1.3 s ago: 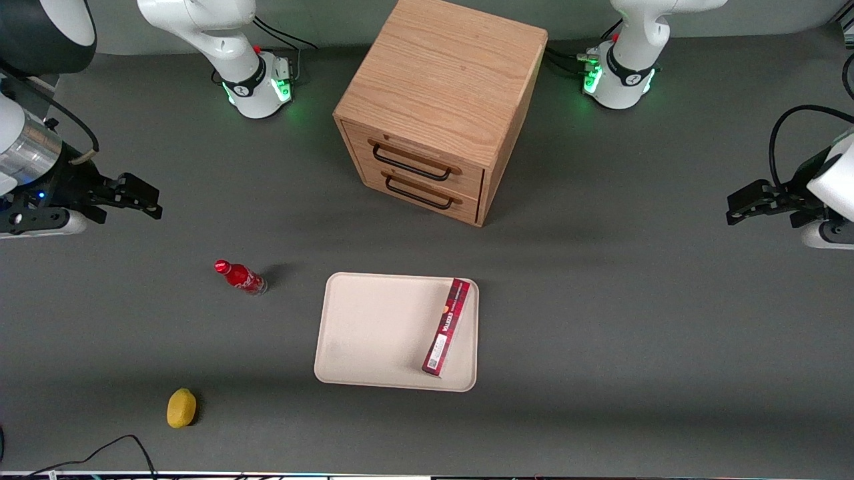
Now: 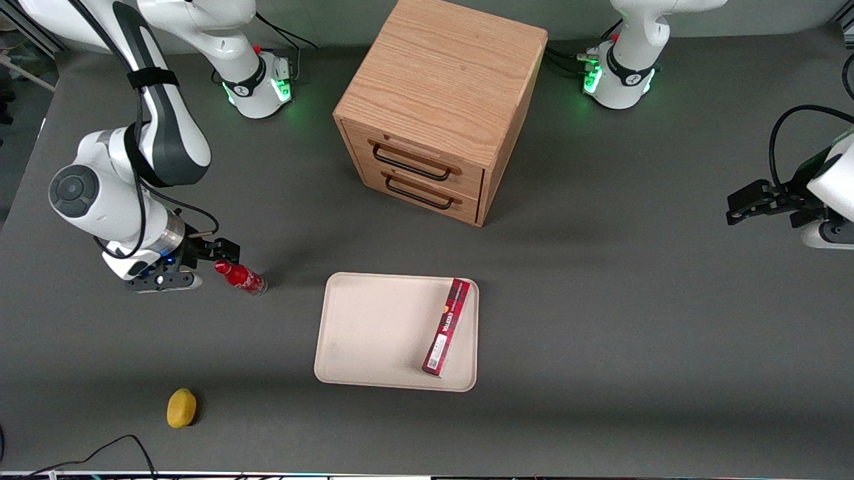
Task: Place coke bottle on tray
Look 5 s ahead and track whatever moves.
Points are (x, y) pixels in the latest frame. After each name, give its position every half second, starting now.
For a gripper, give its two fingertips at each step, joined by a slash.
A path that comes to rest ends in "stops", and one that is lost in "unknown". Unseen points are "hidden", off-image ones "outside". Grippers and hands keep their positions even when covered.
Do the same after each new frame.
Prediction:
red coke bottle: (242, 277) (242, 277) (240, 276) (222, 267) (186, 246) (183, 251) (195, 259) (263, 292) (314, 330) (329, 346) (332, 350)
gripper: (197, 265)/(236, 262) (208, 266)/(238, 263) (219, 267)/(232, 266) (194, 254)/(207, 252) (149, 232)/(164, 230) (156, 238)/(171, 236) (159, 243)/(176, 239) (237, 282)/(253, 279) (295, 324)/(310, 322) (311, 337)/(325, 336) (297, 341)/(334, 339)

